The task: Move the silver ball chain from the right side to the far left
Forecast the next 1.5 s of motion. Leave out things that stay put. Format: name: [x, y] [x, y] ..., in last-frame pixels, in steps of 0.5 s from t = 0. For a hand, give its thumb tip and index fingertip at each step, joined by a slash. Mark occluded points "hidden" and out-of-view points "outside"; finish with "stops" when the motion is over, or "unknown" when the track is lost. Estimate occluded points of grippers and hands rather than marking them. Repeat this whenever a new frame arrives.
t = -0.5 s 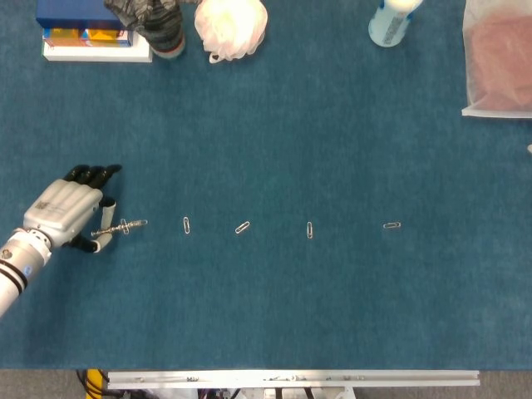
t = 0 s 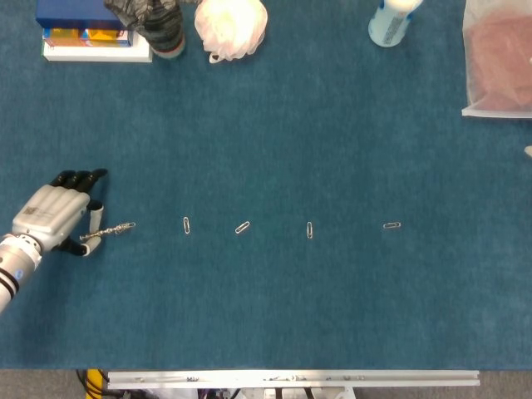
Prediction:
silver ball chain with paper clips: [107, 231] [96, 207] [78, 211] [64, 214]
left robot hand: [98, 239]/[94, 233] [86, 217]/[81, 209] [57, 204]/[51, 162] [34, 194]/[26, 124]

